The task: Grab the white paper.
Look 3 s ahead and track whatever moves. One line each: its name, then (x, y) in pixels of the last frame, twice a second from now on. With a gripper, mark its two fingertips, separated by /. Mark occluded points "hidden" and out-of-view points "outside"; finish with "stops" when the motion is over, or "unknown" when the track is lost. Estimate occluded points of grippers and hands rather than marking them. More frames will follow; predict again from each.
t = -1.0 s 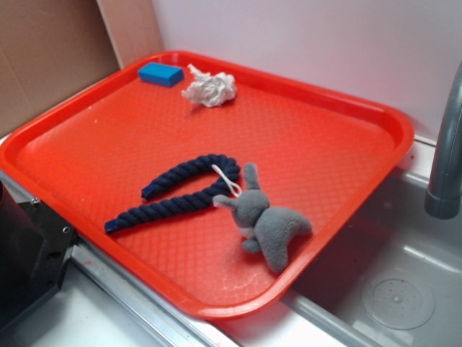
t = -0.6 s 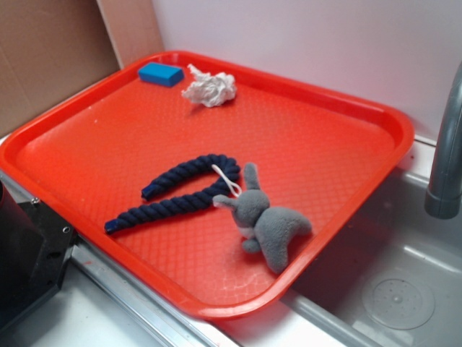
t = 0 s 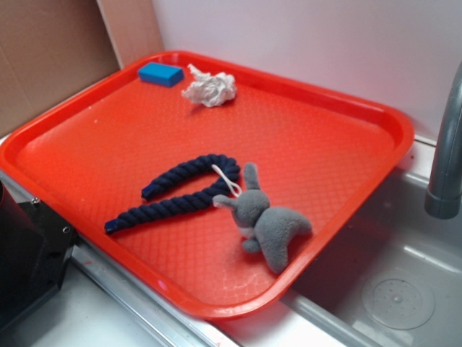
crumpled white paper: (210, 88) (211, 88) (213, 86) (216, 84) (209, 82) (201, 84) (176, 66)
robot's right gripper: outside (97, 20)/(155, 16) (152, 59)/(202, 55) (180, 86)/(226, 85) (200, 93)/(227, 93) (201, 96)/(214, 97) (176, 73)/(190, 75)

